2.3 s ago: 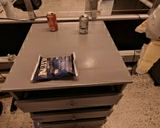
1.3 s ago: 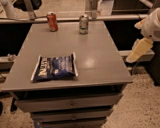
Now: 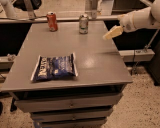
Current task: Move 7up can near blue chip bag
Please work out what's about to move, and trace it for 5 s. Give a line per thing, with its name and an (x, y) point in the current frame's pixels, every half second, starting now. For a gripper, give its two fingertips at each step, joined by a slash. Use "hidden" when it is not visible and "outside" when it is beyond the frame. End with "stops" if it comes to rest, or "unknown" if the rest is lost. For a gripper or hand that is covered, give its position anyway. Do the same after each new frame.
white gripper with yellow fingers: (104, 38)/(118, 17) (102, 38)/(117, 17) (98, 36)/(114, 18) (94, 34)/(111, 18) (91, 32)/(107, 17) (86, 29)/(103, 15) (80, 25)/(96, 13) (77, 24)/(90, 14) (76, 23)/(82, 18) (79, 22)/(82, 17) (80, 21)/(84, 16)

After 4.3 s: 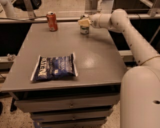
7up can: (85, 24) (86, 23) (86, 20) (86, 18) (86, 23) (86, 28) (88, 37) (91, 47) (90, 52) (87, 55) (85, 57)
white gripper with yellow fingers: (78, 22)/(82, 18) (80, 21)/(83, 16) (80, 18)/(83, 13) (79, 16)/(82, 11) (79, 22)/(82, 16) (79, 27)/(82, 20) (81, 36)/(84, 29) (84, 47)/(87, 38) (82, 52)/(86, 43) (80, 56)/(84, 46) (78, 58)/(82, 48)

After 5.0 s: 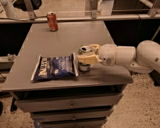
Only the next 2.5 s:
white gripper with yellow fingers: (78, 58)/(82, 48) (76, 60)/(80, 49) (76, 63)/(83, 46) (78, 66)/(89, 41) (91, 59)/(102, 32) (103, 51)/(113, 24)

